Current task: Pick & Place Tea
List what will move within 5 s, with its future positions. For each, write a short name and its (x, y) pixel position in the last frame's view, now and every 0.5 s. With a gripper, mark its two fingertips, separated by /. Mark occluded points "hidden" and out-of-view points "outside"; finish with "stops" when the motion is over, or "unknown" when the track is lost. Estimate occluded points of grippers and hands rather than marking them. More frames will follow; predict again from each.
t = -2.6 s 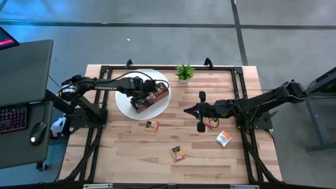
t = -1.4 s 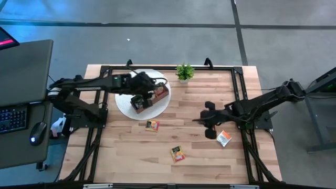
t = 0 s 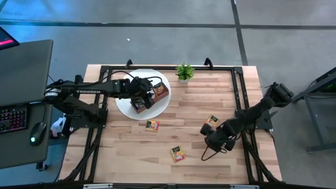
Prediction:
white and orange tea packet: hidden hidden (207, 144) (191, 122) (192, 123) (189, 123) (180, 117) (161, 104) (151, 97) stops
robot's left gripper: (152, 90)/(154, 93) (152, 91)/(154, 94) (152, 91)/(154, 94) (152, 92)/(154, 95) (153, 95)/(155, 99) (153, 96)/(155, 99) (153, 94)/(155, 97) (153, 92)/(155, 96) (152, 84)/(154, 88) (149, 82)/(151, 86) (149, 83)/(151, 86)
robot's right gripper: (214, 142)/(210, 140) (223, 140)/(218, 137) (208, 145)/(205, 141) (188, 126)/(189, 122) (185, 119)/(184, 115) (187, 123)/(185, 118) (183, 121)/(183, 121) (159, 99)/(159, 99) (146, 89)/(146, 89) (146, 96)/(146, 96) (147, 99)/(147, 95)

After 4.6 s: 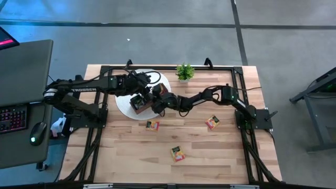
yellow and red tea packet: (212, 122) (212, 122) (212, 122) (212, 122) (212, 122) hidden (193, 110) (170, 96) hidden hidden (160, 90)
robot's left gripper: (149, 82)/(151, 86) (149, 83)/(151, 86) (148, 86)/(150, 90) (146, 88)/(148, 92) (147, 89)/(149, 92) (147, 89)/(149, 92) (147, 89)/(149, 92) (148, 88)/(151, 92) (148, 89)/(150, 92) (148, 89)/(150, 93) (149, 93)/(151, 97)
robot's right gripper: (146, 96)/(146, 96) (148, 100)/(148, 97) (156, 103)/(155, 100) (189, 117)/(189, 114) (215, 120)/(218, 117) (213, 123)/(217, 119) (205, 112)/(206, 112) (171, 93)/(171, 93) (161, 85)/(161, 85) (161, 87)/(160, 85) (157, 116)/(156, 112)

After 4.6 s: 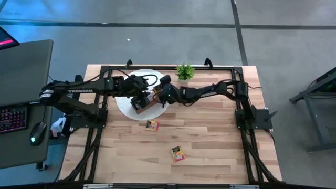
yellow and red tea packet: (177, 154) (177, 154) (177, 154) (177, 154) (177, 154) (176, 144) (173, 120) (166, 103) (159, 90) (158, 87) (158, 87)
robot's left gripper: (148, 89)/(150, 93) (149, 97)/(151, 101) (146, 125)/(147, 128) (147, 125)/(148, 128) (147, 123)/(148, 126) (147, 122)/(149, 125) stops
robot's right gripper: (161, 87)/(160, 85) (159, 120)/(158, 116) (171, 132)/(171, 131) (175, 143)/(174, 141) (178, 152)/(175, 147) (180, 148)/(179, 145) (174, 121)/(174, 121) (165, 91)/(165, 91) (163, 88)/(163, 88) (164, 87)/(164, 87) (163, 87)/(163, 85)

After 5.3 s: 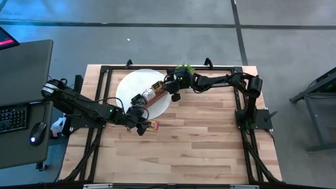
robot's right gripper: (161, 88)/(160, 83) (163, 88)/(163, 83) (163, 86)/(163, 86) (163, 87)/(163, 87) (164, 85)/(164, 85) (164, 87)/(164, 87) (164, 88)/(164, 88) (163, 86)/(162, 84) (158, 77)/(157, 75) (172, 95)/(172, 95) (161, 114)/(161, 114)

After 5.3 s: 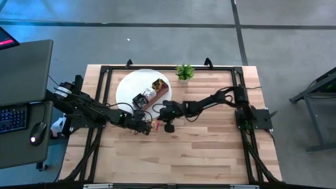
yellow and red tea packet: (152, 126) (152, 125) (159, 122) (160, 110) (162, 97) (164, 88) hidden hidden hidden hidden (161, 86)
robot's left gripper: (146, 125)/(148, 127) (147, 126)/(148, 127) (154, 121)/(154, 121) (156, 87)/(156, 87) (156, 80)/(156, 80) (156, 84)/(156, 84) (157, 84)/(157, 84) (155, 82)/(155, 82) (156, 86)/(158, 89) (160, 83)/(162, 87) (152, 77)/(155, 81)
robot's right gripper: (157, 120)/(157, 120) (157, 124)/(157, 124) (167, 117)/(167, 117) (190, 108)/(190, 108) (198, 99)/(198, 99) (198, 99)/(198, 99) (198, 102)/(198, 102) (198, 102)/(198, 102) (198, 102)/(198, 102) (198, 103)/(198, 103) (199, 105)/(199, 105)

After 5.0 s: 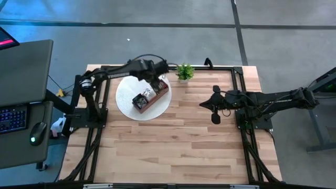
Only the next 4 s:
robot's left gripper: (152, 77)/(155, 81) (154, 79)/(157, 83) (154, 80)/(157, 84) (158, 82)/(158, 83) (158, 81)/(158, 81) (157, 83)/(158, 84) (160, 81)/(162, 84) (148, 73)/(150, 76) (138, 88)/(139, 92)
robot's right gripper: (199, 105)/(199, 105) (198, 107)/(198, 106) (197, 107)/(197, 107) (196, 107)/(196, 107) (196, 107)/(196, 107) (196, 107)/(196, 106) (196, 107)/(196, 106) (202, 103)/(202, 102) (215, 103)/(215, 102)

